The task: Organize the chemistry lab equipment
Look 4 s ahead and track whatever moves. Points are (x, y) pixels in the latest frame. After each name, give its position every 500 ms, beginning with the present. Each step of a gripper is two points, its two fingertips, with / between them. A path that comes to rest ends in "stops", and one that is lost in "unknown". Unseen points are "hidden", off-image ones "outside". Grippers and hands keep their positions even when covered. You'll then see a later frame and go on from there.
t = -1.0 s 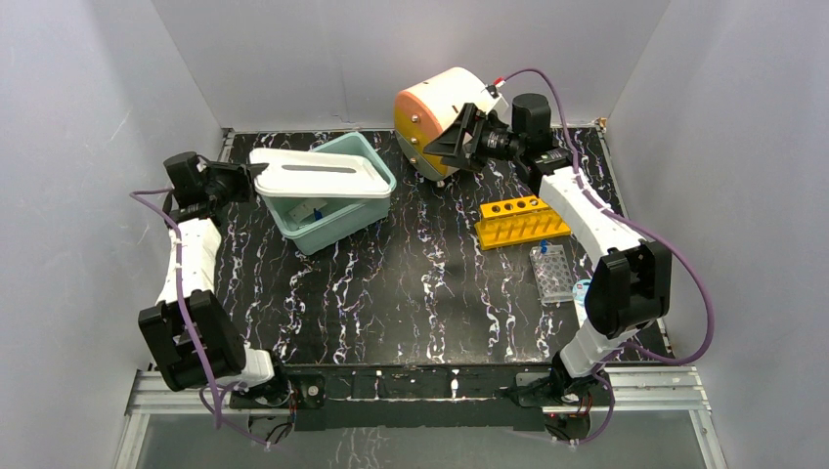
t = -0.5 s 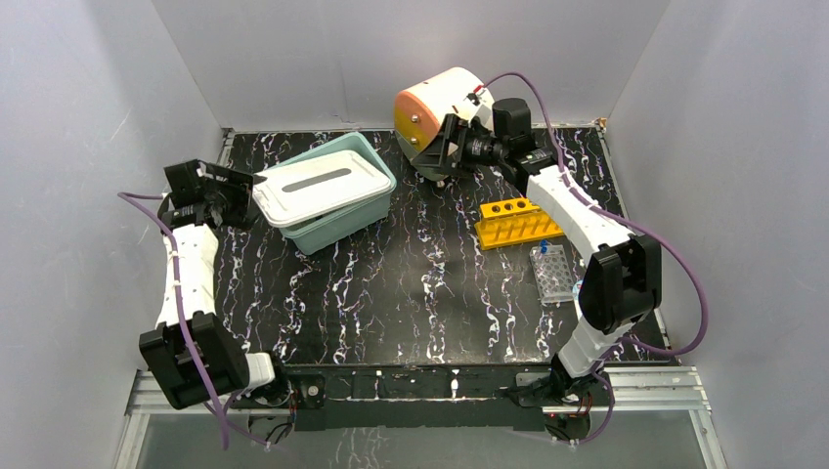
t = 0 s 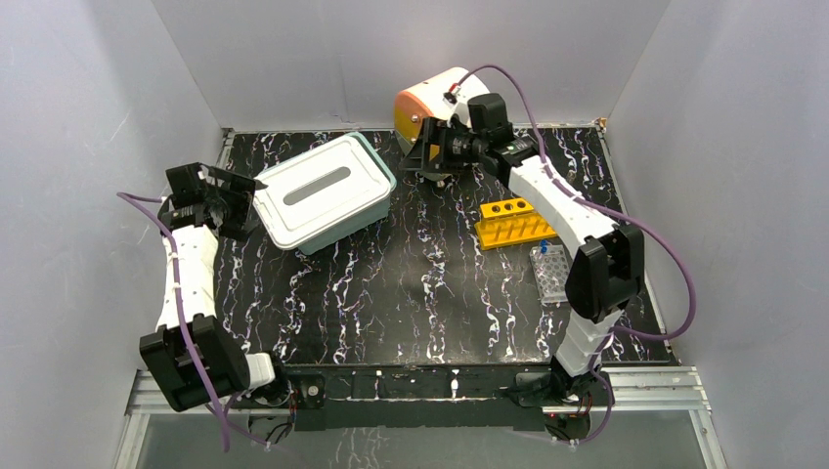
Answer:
robot's left gripper: (256, 221)/(264, 186) (251, 216)/(262, 179) (255, 224)/(263, 205) (267, 222)/(272, 212) (263, 211)/(269, 202) (260, 210)/(266, 201) (257, 208)/(265, 197) (258, 189)/(285, 167) (268, 222)/(299, 199)
robot's right gripper: (400, 166)/(423, 169) (382, 179)/(410, 175) (379, 188)/(407, 182) (382, 187)/(409, 183) (379, 182)/(405, 180) (379, 178)/(398, 176) (378, 177)/(400, 174) (407, 185)/(441, 181) (481, 214)/(523, 213)

